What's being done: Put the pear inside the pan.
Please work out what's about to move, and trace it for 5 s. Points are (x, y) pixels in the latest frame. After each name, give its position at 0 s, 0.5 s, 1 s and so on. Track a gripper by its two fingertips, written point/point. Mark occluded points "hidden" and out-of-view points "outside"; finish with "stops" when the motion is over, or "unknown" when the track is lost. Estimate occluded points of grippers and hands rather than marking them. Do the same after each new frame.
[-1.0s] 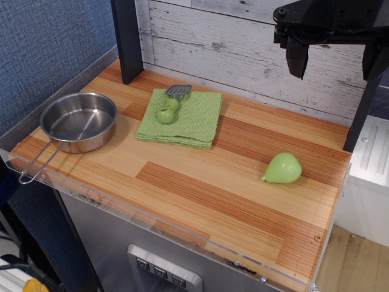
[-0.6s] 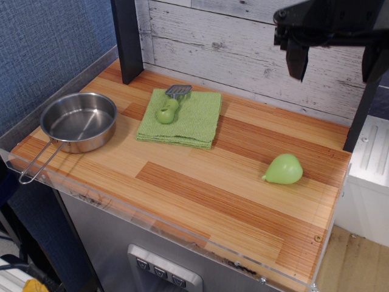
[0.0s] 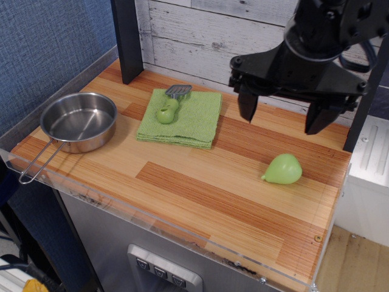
green pear: (283, 170) (283, 170) (283, 170) (283, 170) (282, 170) (284, 163) (299, 131) (233, 102) (167, 73) (107, 83) (71, 108)
black robot gripper: (248, 122)/(310, 134) (246, 150)/(303, 162) (249, 167)/(299, 180) (255, 172)/(304, 185) (261, 179)/(298, 187) (263, 173)/(301, 180) (277, 144)/(320, 149) (213, 118)/(255, 117) (150, 92)/(191, 85) (92, 102)/(131, 92) (59, 128)/(94, 114)

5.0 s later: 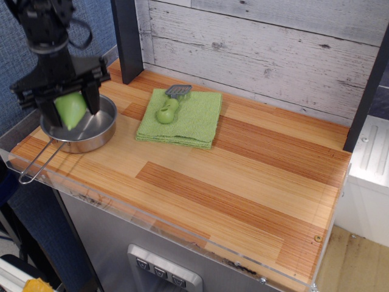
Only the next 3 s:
green pear: (71, 108) (70, 121) (72, 131) (70, 133) (72, 134) (75, 134) (75, 134)
steel pan with wire handle: (78, 124) (77, 125) (75, 129) (72, 131) stops
black robot gripper: (59, 128)/(94, 114) (58, 141)/(92, 128) (58, 148)/(94, 137) (55, 149)/(97, 137) (55, 150)/(100, 137) (53, 89)/(100, 77) (74, 52)/(124, 37)

